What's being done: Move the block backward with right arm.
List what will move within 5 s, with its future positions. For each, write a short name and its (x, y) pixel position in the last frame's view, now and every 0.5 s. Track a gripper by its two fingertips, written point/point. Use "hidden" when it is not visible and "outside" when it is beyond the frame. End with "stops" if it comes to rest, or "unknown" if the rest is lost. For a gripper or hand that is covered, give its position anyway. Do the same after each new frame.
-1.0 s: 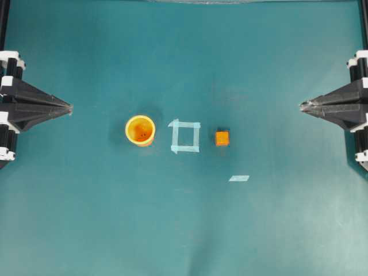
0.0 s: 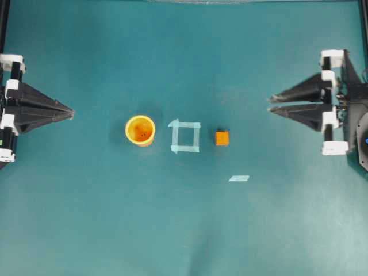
orange block: (222, 138) (222, 138) (222, 138) (222, 138) (222, 138) (222, 138) (223, 134) (225, 110) (228, 74) (231, 38) (230, 20)
robot's left gripper: (71, 119)/(71, 126) (71, 119)/(71, 125) (71, 119)/(71, 126) (71, 120)/(71, 126) (72, 121)/(72, 127) (70, 120)/(70, 127) (70, 120)/(69, 126) (69, 120)/(69, 126) (69, 120)/(68, 126) (65, 119)/(65, 126) (64, 119)/(63, 126)
robot's right gripper: (275, 121)/(274, 93) (238, 135)/(239, 100) (218, 146)/(219, 113) (217, 151)/(217, 119) (217, 156)/(217, 126) (217, 155)/(217, 129) (217, 150)/(217, 125) (211, 137)/(213, 110) (211, 89)/(217, 63) (218, 49)/(228, 25) (215, 29)/(227, 5)

